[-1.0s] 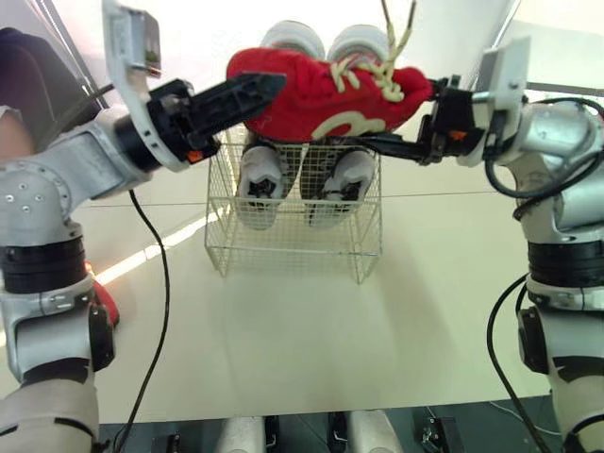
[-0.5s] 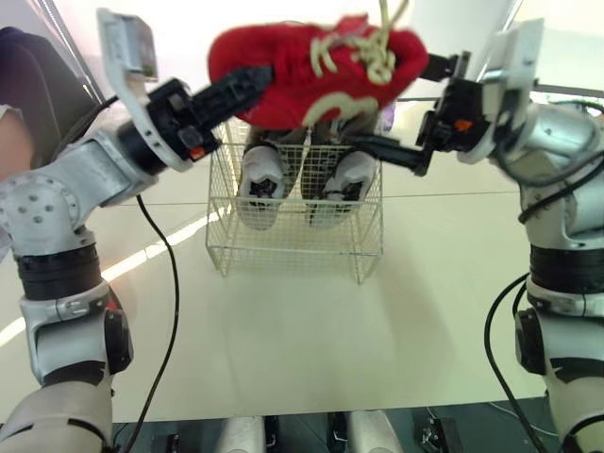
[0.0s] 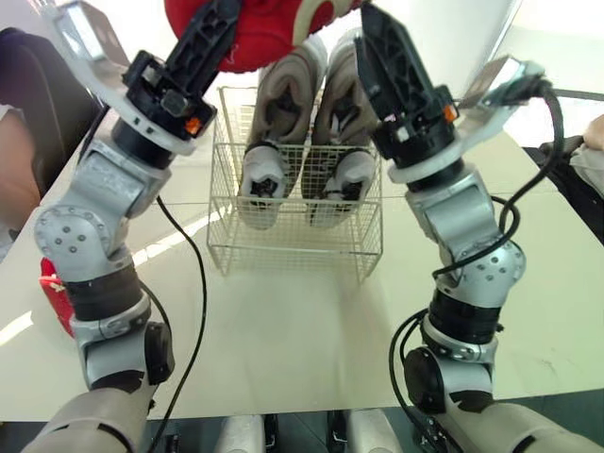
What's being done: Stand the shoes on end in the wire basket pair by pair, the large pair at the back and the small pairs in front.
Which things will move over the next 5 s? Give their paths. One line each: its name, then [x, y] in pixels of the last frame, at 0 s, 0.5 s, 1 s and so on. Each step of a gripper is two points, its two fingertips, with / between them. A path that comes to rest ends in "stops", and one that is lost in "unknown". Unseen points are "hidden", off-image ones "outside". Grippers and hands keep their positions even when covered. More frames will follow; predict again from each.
small red shoe with cream laces: [274, 11] [314, 40] [376, 123] [373, 193] [355, 218] [351, 223] [351, 223] [351, 223] [351, 223] [351, 223] [356, 215]
small red shoe with cream laces: [75, 298] [75, 298] [75, 298] [75, 298] [75, 298] [75, 298] [75, 298] [75, 298] [75, 298] [75, 298] [79, 179]
left gripper: [238, 0]/[229, 0] [273, 40]/[263, 44] [269, 212]/[257, 189] [266, 249]/[254, 221] [258, 241]/[245, 215] [209, 197]/[182, 174] outside outside [34, 259]/[30, 258] [51, 273]/[47, 266] [48, 133]/[42, 125]
right gripper: [358, 36]/[364, 3] [379, 0]/[398, 0] [403, 96]/[416, 77] [385, 180]/[393, 150] [367, 222]/[374, 177] [419, 125]/[430, 63] [360, 281]/[326, 208] [348, 330]/[305, 256] [355, 330]/[315, 257] [359, 317]/[325, 245] [359, 274]/[338, 211]

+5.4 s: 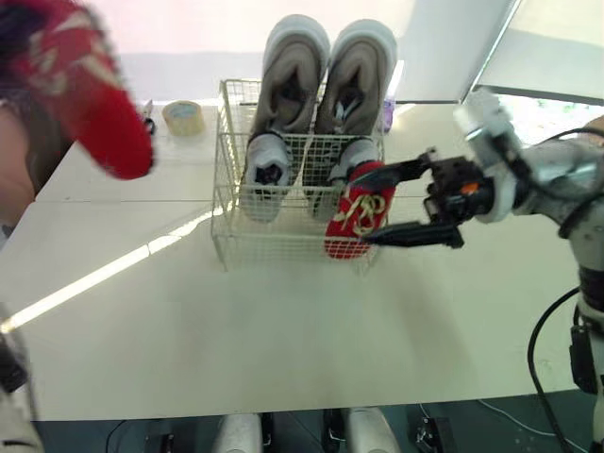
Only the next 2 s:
small red shoe with cream laces: [361, 210] [362, 215] [364, 221] stops
small red shoe with cream laces: [81, 83] [152, 125] [222, 166] [254, 193] [255, 206]
left gripper: [45, 21]/[38, 11] [127, 77]/[120, 63] [209, 134]/[203, 115] [247, 171]/[242, 151] [248, 191]/[228, 164]
right gripper: [360, 239]/[348, 184] [373, 243]/[364, 193] [386, 248]/[380, 202] [390, 248]/[385, 206] [389, 253]/[385, 211]

